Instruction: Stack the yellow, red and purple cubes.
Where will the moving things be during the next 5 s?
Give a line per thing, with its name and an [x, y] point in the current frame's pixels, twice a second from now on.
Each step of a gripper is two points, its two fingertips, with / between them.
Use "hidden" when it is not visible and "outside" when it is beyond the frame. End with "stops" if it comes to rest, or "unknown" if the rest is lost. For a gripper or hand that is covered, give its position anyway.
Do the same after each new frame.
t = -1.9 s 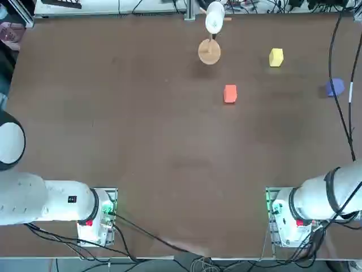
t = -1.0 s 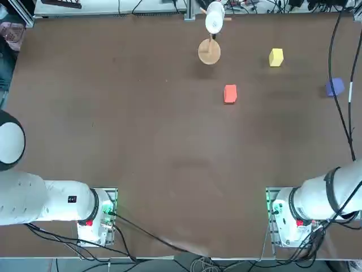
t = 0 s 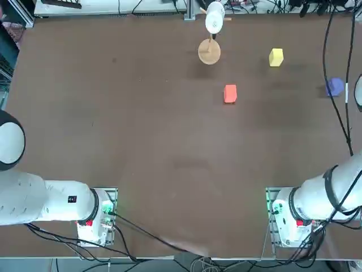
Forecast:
right gripper: [301, 16]/[318, 15] [292, 23]/[308, 20] [282, 31]/[298, 28] [277, 38]/[291, 36] [273, 45]/[287, 44] [272, 50]/[286, 49] [272, 53]/[286, 52] [272, 55]/[286, 54] [272, 56]/[285, 55] stops

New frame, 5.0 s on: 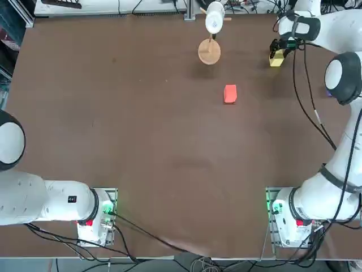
yellow cube: [276, 57] [276, 57] [277, 57] [278, 57] [282, 59] [284, 70] [283, 79] [281, 88] stops
right gripper: [271, 58]/[284, 58] [271, 59]/[284, 58] [272, 58]/[284, 57] [273, 58]/[285, 56] [277, 60]/[290, 58] [280, 71]/[293, 69] [278, 80]/[291, 78] [276, 89]/[289, 87] stops

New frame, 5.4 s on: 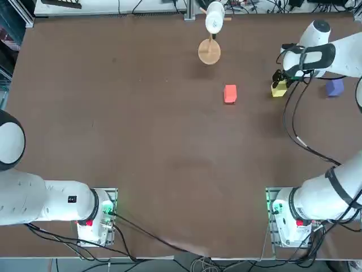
right gripper: [274, 88]/[288, 87] [276, 84]/[290, 83] [274, 81]/[288, 80] [258, 80]/[272, 79] [242, 78]/[256, 79] [230, 84]/[244, 85] [225, 89]/[239, 90] [224, 91]/[238, 93] stops

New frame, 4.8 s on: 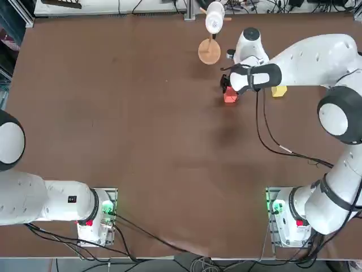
red cube: [230, 94] [230, 94] [230, 93] [235, 87] [245, 79] [260, 75] [275, 77] [284, 79] stops
right gripper: [223, 94]/[237, 95] [223, 94]/[237, 95] [224, 92]/[237, 93] [229, 87]/[242, 87] [239, 78]/[253, 79] [254, 74]/[268, 74] [269, 77]/[283, 76] [279, 79]/[292, 78] stops

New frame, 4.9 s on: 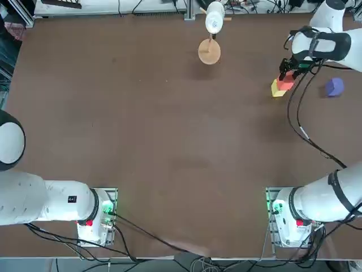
right gripper: [281, 80]/[294, 79] [280, 80]/[294, 78] [279, 80]/[293, 79] [279, 80]/[293, 78] [278, 79]/[293, 78] [278, 77]/[293, 77] [278, 76]/[292, 76] [278, 75]/[293, 75] [281, 71]/[296, 72] [297, 73]/[312, 73] [317, 77]/[332, 76]

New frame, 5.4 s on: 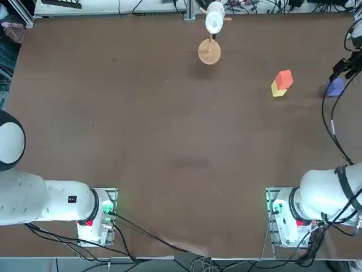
right gripper: [331, 80]/[347, 79] [338, 82]/[354, 80] [337, 80]/[352, 77] [331, 80]/[346, 77] [330, 79]/[345, 76] [332, 81]/[346, 79] [332, 84]/[345, 82] [330, 86]/[344, 83] stops

